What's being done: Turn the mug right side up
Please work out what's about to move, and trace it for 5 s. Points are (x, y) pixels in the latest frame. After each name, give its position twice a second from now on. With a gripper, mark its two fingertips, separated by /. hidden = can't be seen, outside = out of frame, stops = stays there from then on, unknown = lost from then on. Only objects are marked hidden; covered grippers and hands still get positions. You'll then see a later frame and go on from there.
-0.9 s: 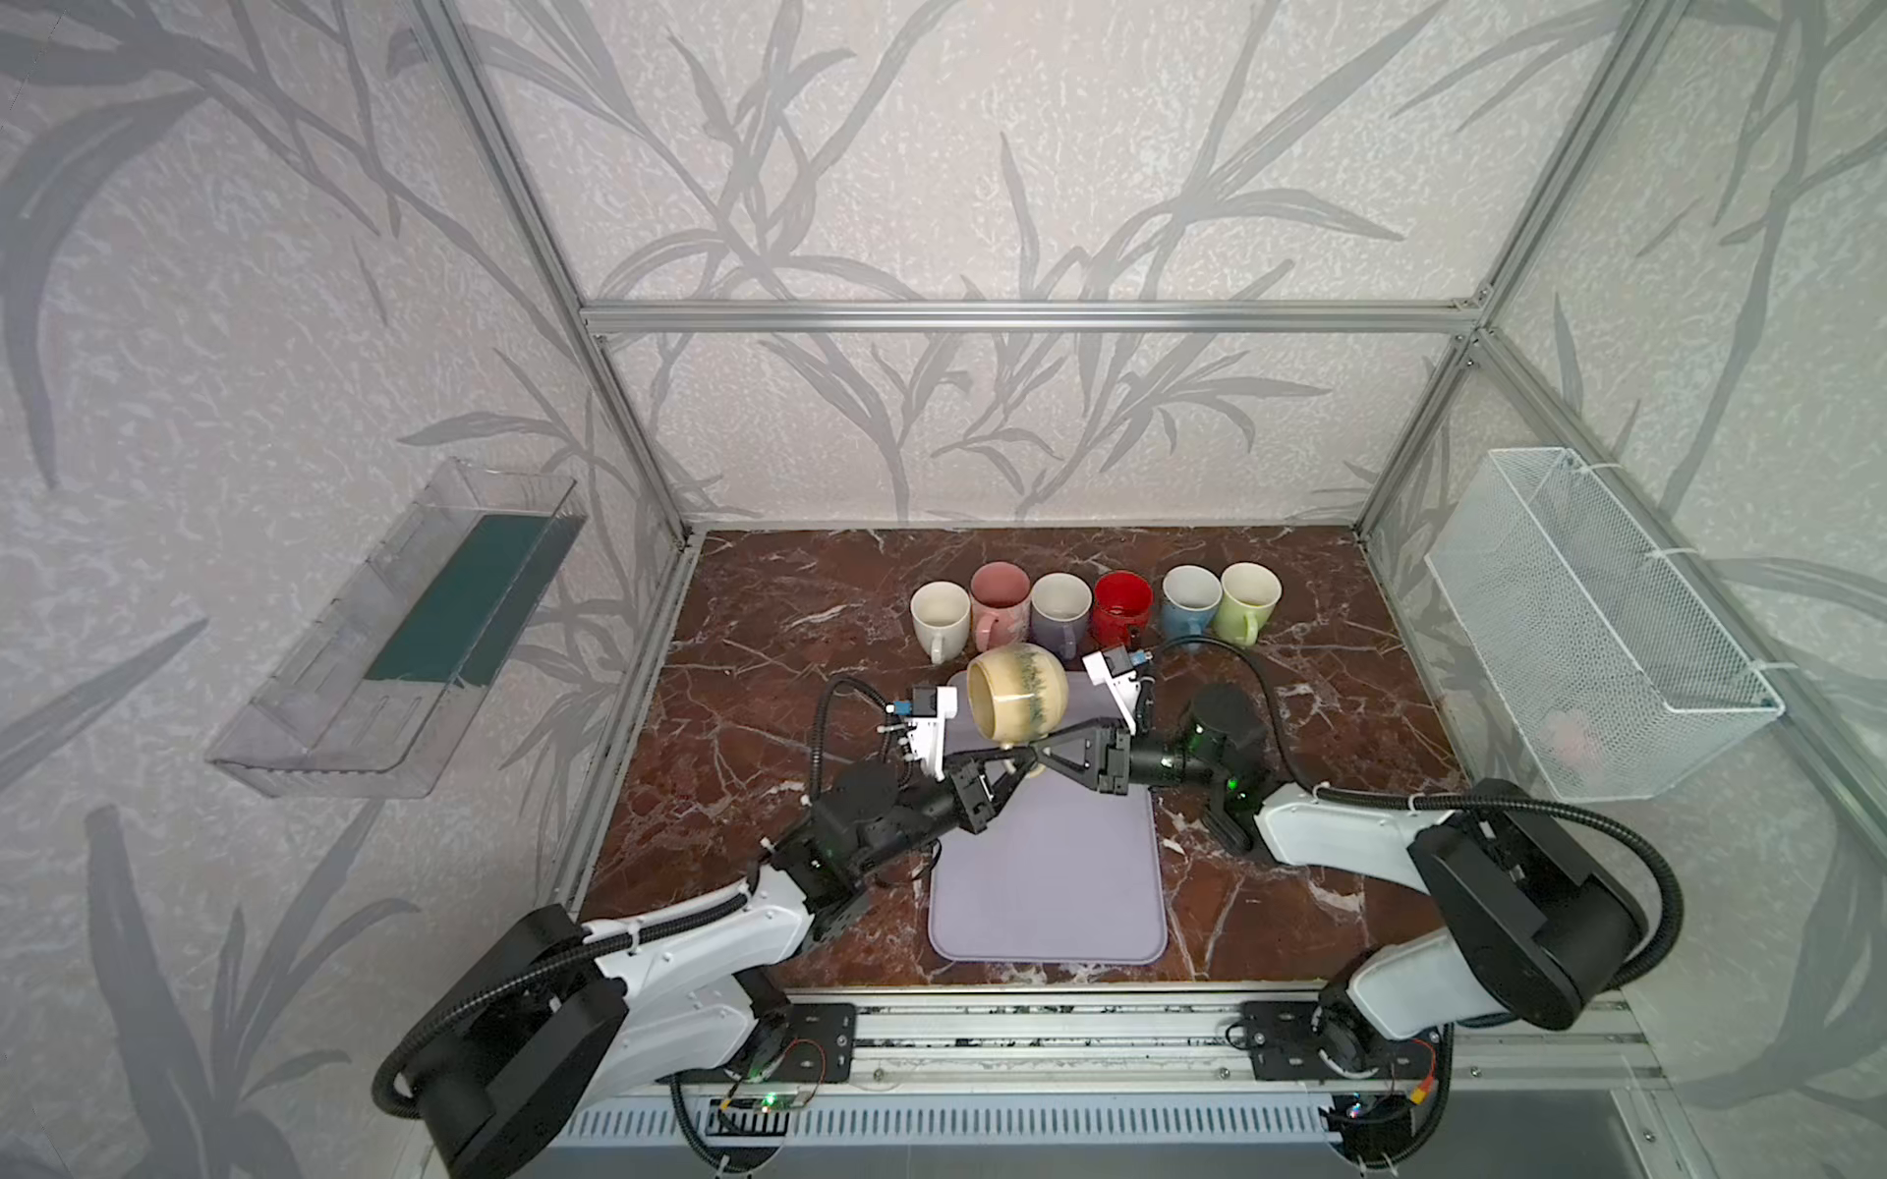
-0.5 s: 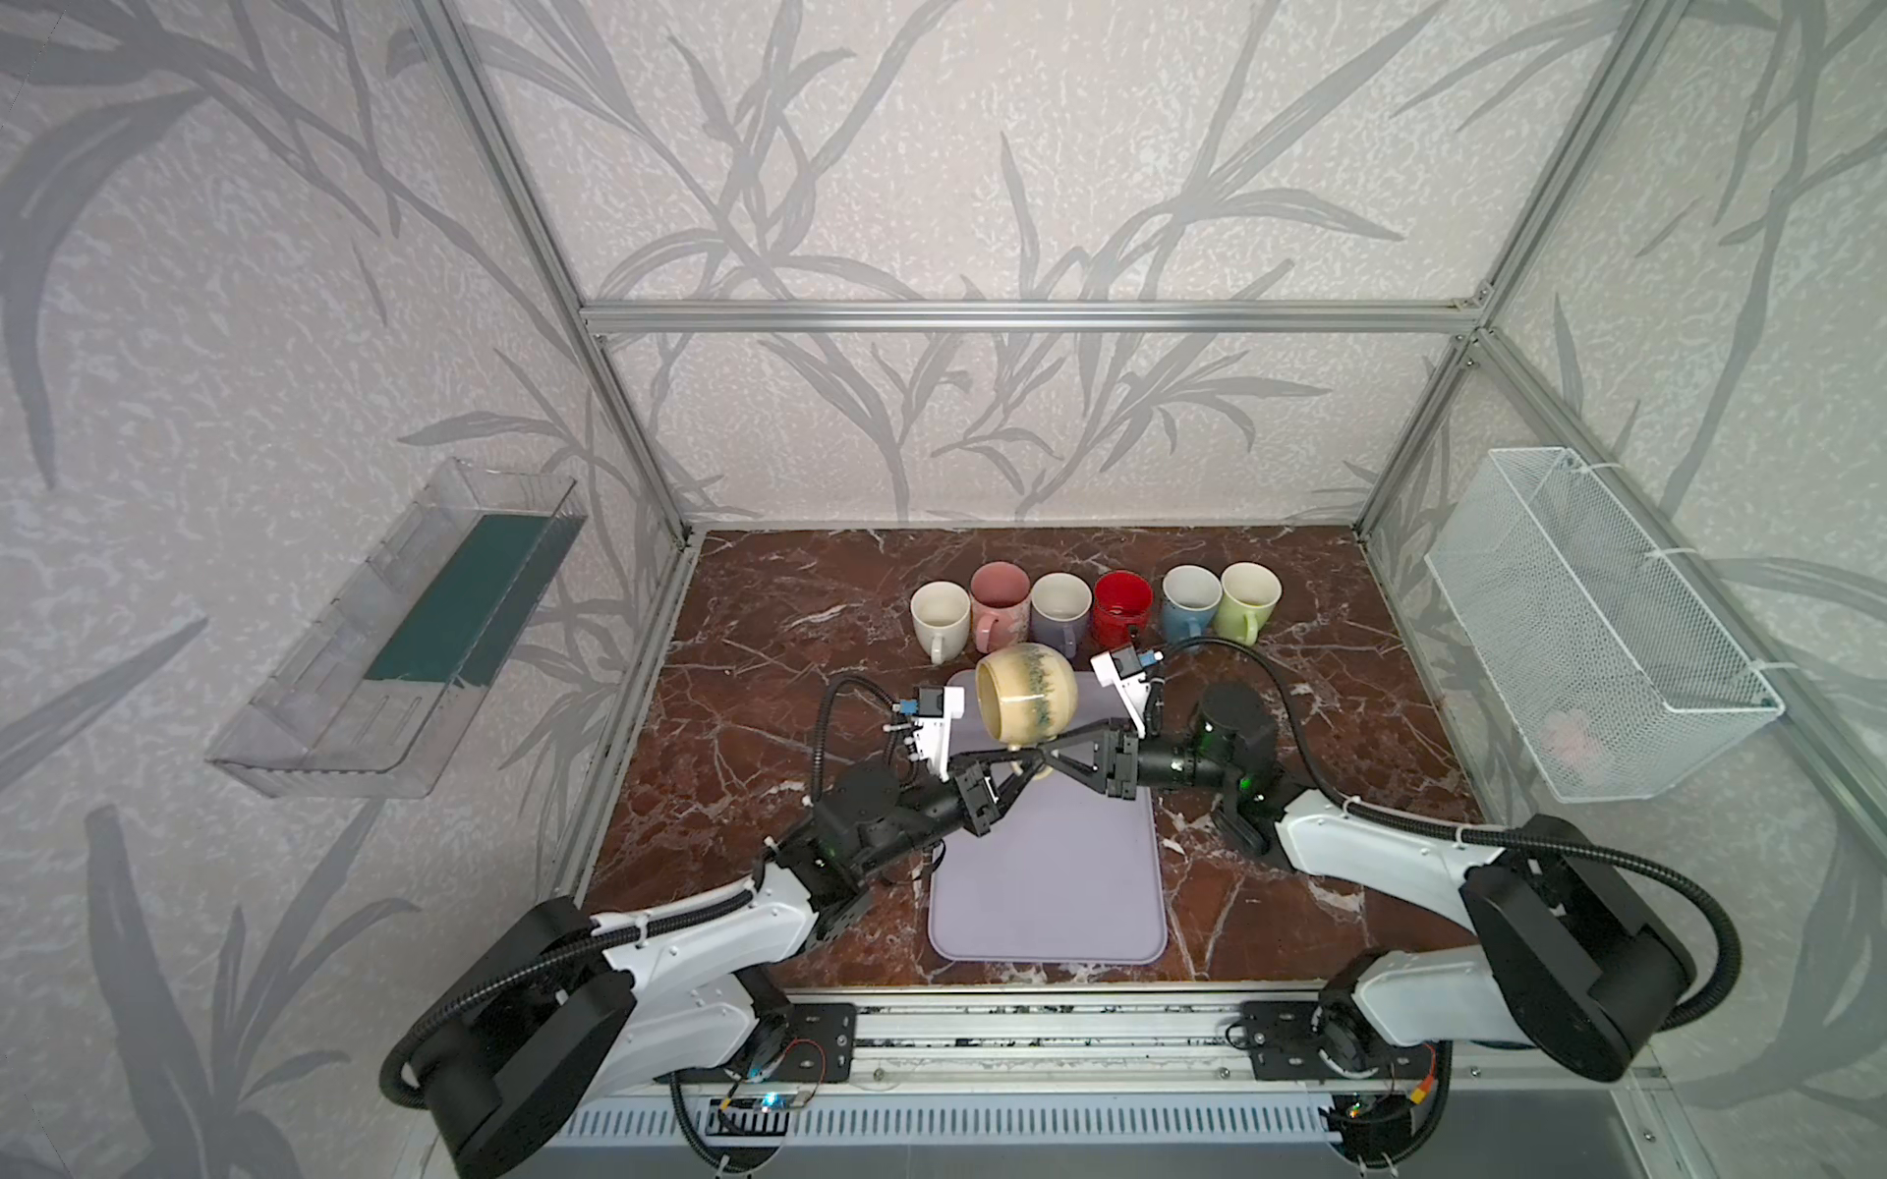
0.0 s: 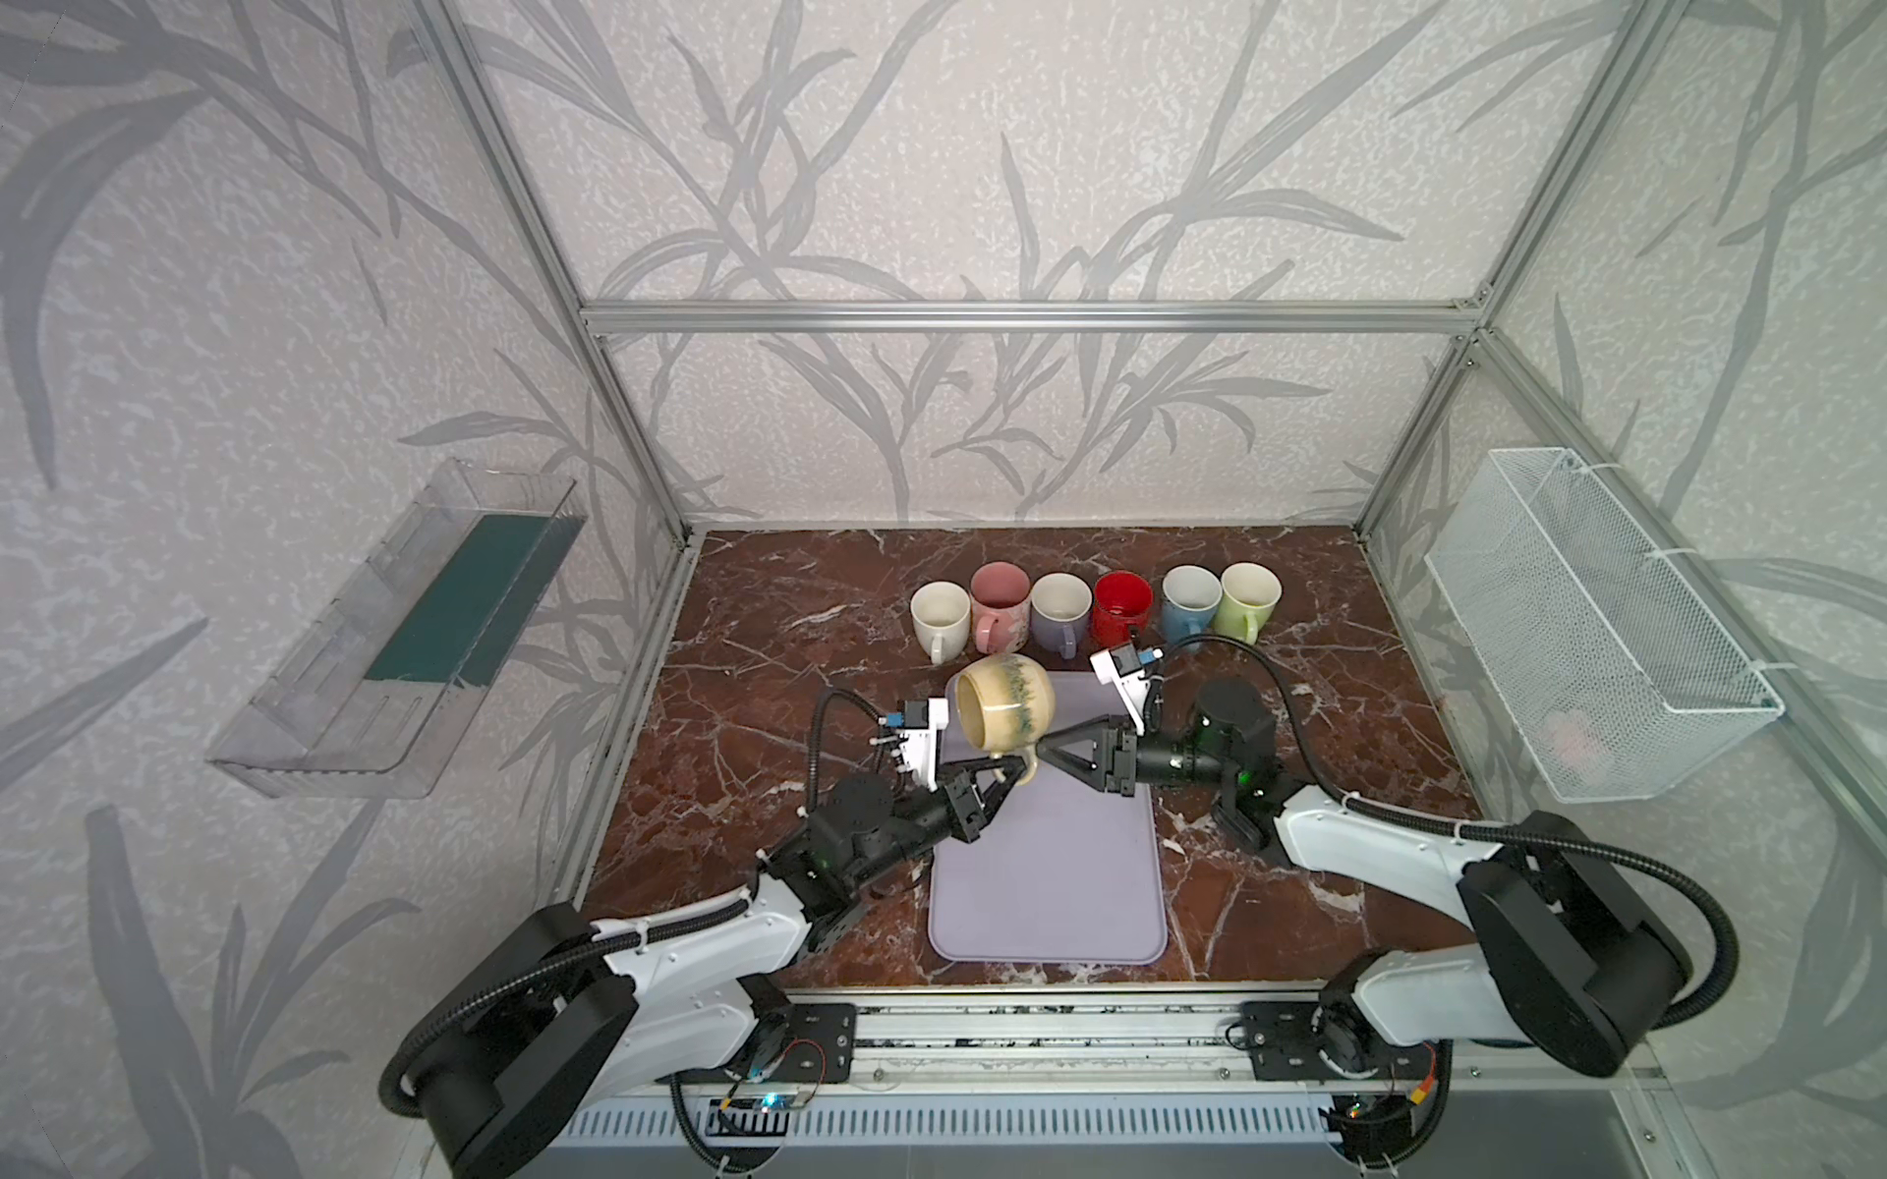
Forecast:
beige ceramic mug: (1002, 707) (979, 752) (930, 722) (901, 692) (883, 661) (873, 634) stops
robot's left gripper: (1017, 762)/(1020, 762) (986, 800)/(991, 800) (947, 771)/(953, 771) (893, 745)/(899, 742) (877, 699)/(883, 697) (871, 678)/(877, 676) (872, 668)/(879, 666) (869, 670)/(876, 670) (870, 669)/(888, 668) (840, 642)/(877, 638) (757, 684)/(836, 669)
robot's right gripper: (1036, 750)/(1039, 745) (1025, 743)/(1025, 737) (1029, 745)/(1031, 738) (1040, 760)/(1045, 751) (1038, 773)/(1052, 759) (1043, 771)/(1060, 755) (1045, 776)/(1065, 759) (1045, 778)/(1067, 762) (1046, 780)/(1068, 764) (1071, 763)/(1107, 740) (1153, 726)/(1224, 713)

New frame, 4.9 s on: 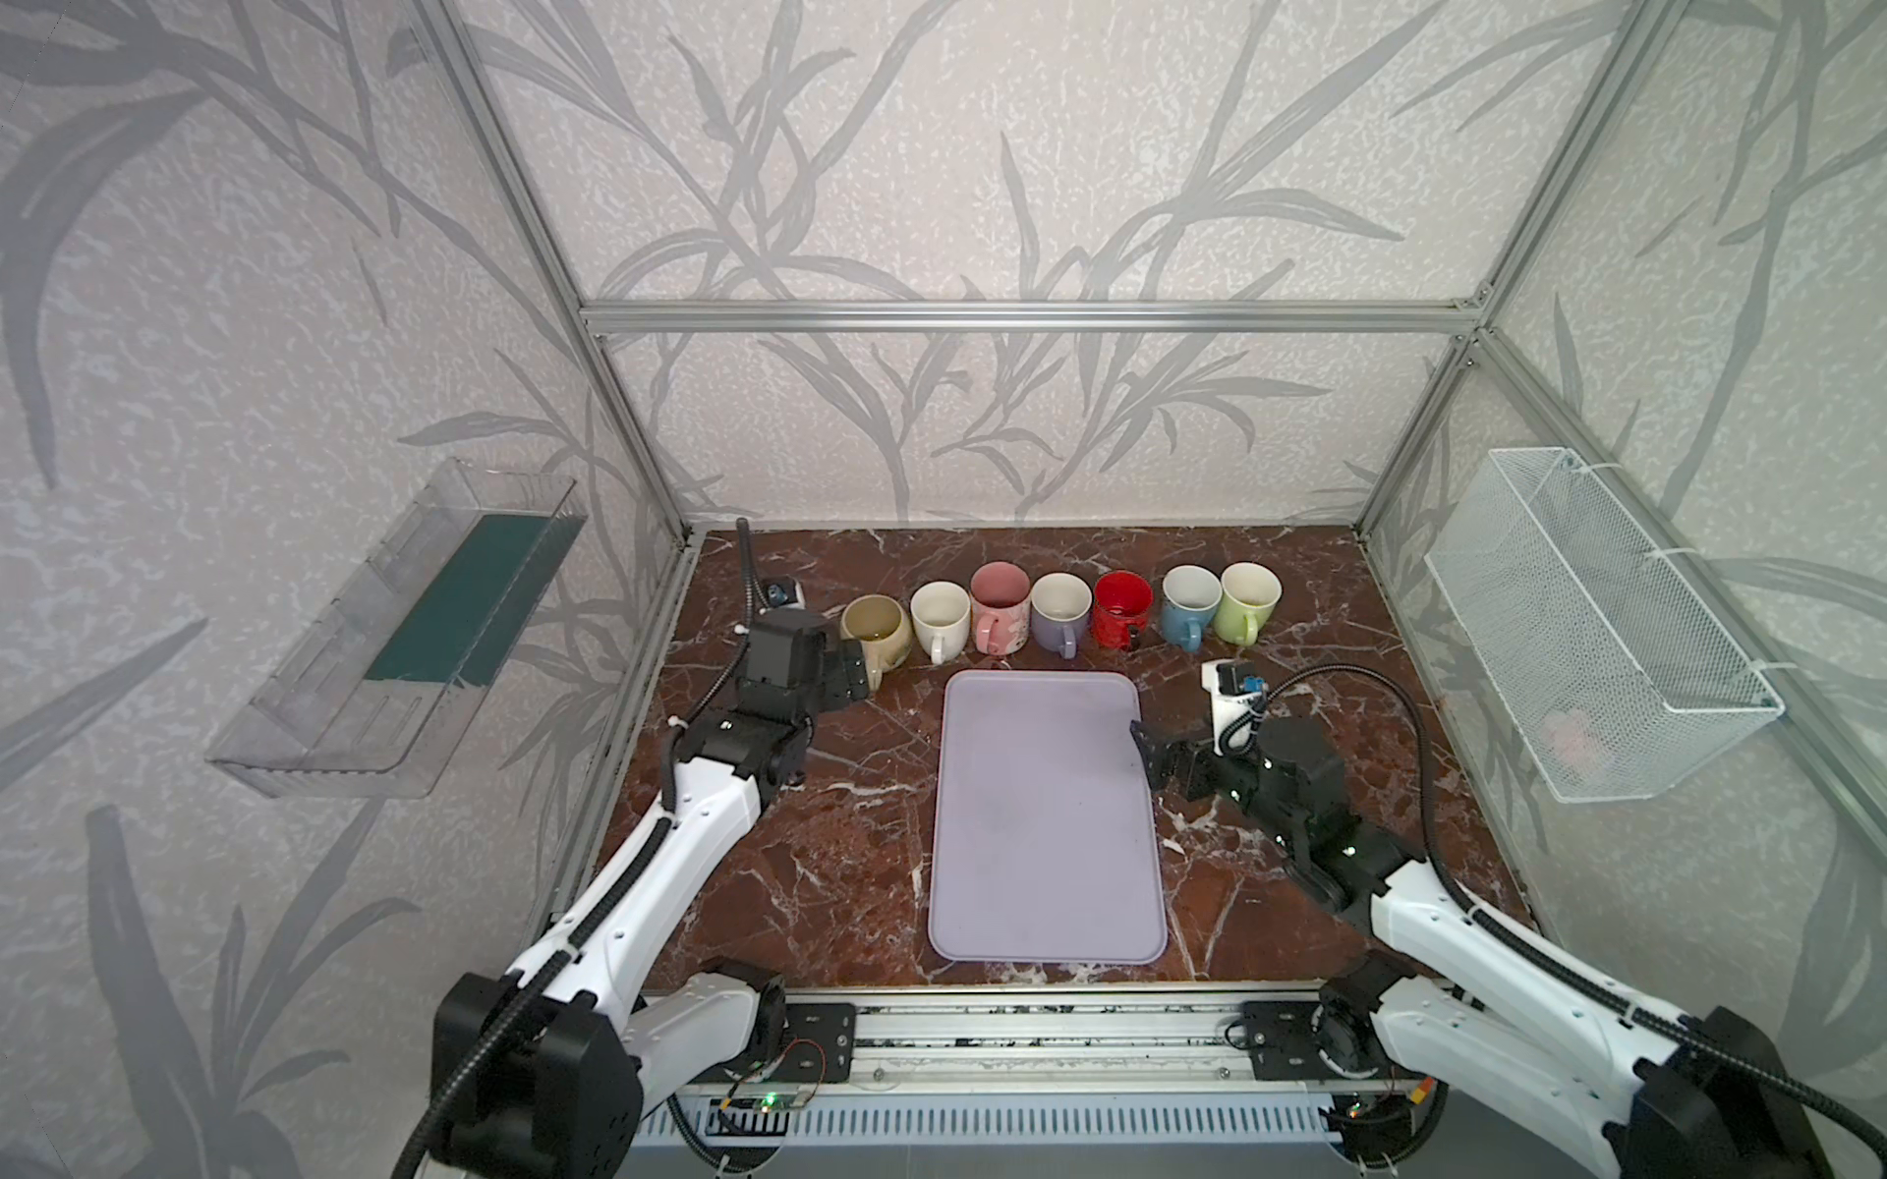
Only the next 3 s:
robot's left gripper: (773, 663)/(848, 651) (735, 697)/(809, 686) (710, 695)/(780, 677) (713, 711)/(783, 692) (728, 694)/(800, 678) stops
robot's right gripper: (1133, 726)/(1198, 709) (1225, 701)/(1307, 704) (1242, 687)/(1319, 693) (1220, 699)/(1297, 696) (1224, 697)/(1302, 694) (1220, 677)/(1295, 675) (1217, 678)/(1292, 675)

